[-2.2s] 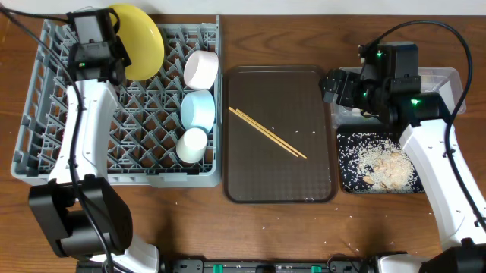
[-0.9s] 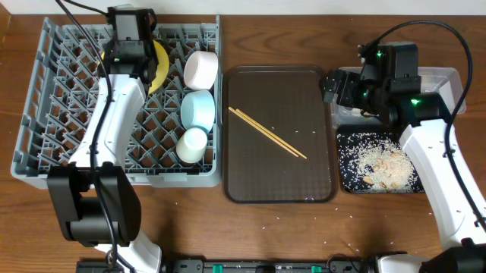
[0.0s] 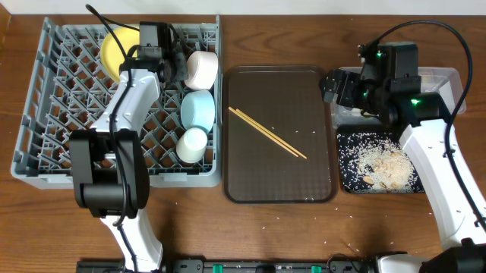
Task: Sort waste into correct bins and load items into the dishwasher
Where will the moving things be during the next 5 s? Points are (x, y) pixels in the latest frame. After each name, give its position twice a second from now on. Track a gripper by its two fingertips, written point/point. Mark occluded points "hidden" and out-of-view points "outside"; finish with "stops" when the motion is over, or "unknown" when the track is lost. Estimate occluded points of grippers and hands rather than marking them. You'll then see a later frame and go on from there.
yellow plate: (130, 58) (140, 56) (141, 56) (144, 61) (147, 58) (148, 59) (159, 62) stops
robot's left gripper: (173, 68)/(174, 68) (172, 70)/(173, 70) (179, 58)/(181, 58) (142, 47)/(147, 46) (104, 54)/(108, 51) (100, 67)/(104, 64) (128, 55)/(129, 54) (167, 43)/(169, 43) (243, 96)/(251, 94) (252, 117)/(260, 113) (253, 117)/(262, 113)

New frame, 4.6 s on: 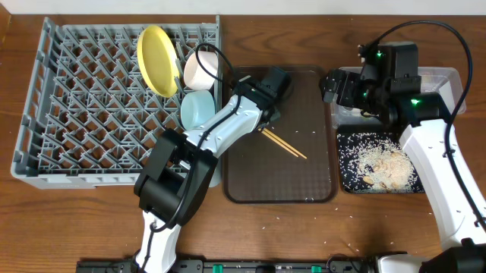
wooden chopstick: (271, 133) (271, 133) (272, 132) (273, 132) (265, 120) (228, 75) hidden hidden hidden (172, 135) (172, 135)
wooden chopstick: (264, 132) (264, 132) (259, 143) stops
robot's left gripper: (252, 119)/(260, 114) (253, 117)/(261, 113) (254, 123)/(262, 118) (273, 135)/(276, 134) (275, 133)/(276, 132) (202, 85)/(203, 85) (161, 99)/(162, 99) (152, 116)/(162, 118) (177, 99)/(190, 98) (243, 120)/(257, 116) (248, 142)/(258, 136)

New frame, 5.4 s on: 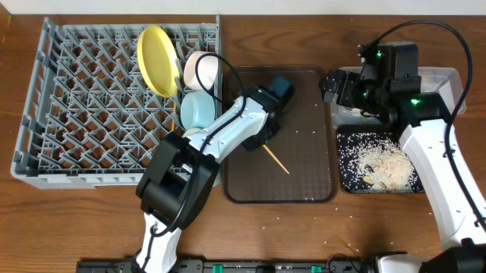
wooden chopstick: (261, 141) (261, 141) (262, 144) (248, 97) (198, 116) (158, 132) (160, 134) stops
robot's left gripper: (250, 142)/(259, 135) (254, 148)/(263, 141) (262, 147)/(263, 146) (243, 100)/(244, 100) (157, 110)/(159, 110) (158, 125)/(159, 125) (153, 126)/(168, 128) (157, 98)/(178, 99) (109, 135)/(152, 132) (119, 177)/(156, 168) (142, 175)/(175, 166)

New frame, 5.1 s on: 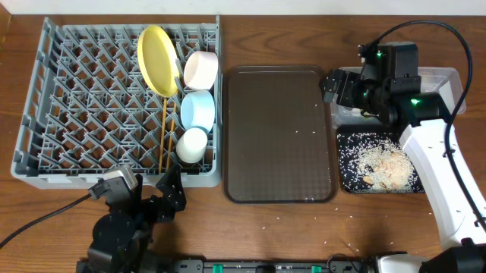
robot's left gripper: (142, 176)/(176, 166) (136, 169)/(178, 170) (125, 154)/(165, 150) (122, 159)/(161, 154) stops
robot's right gripper: (321, 82)/(356, 90) (321, 82)/(356, 90) (322, 82)/(356, 90) (322, 82)/(356, 90) (322, 82)/(356, 90) (325, 81)/(360, 89) (332, 92)/(370, 91) (349, 137)/(390, 133) (349, 159)/(389, 155) (354, 155)/(397, 153) (355, 156)/(397, 154)

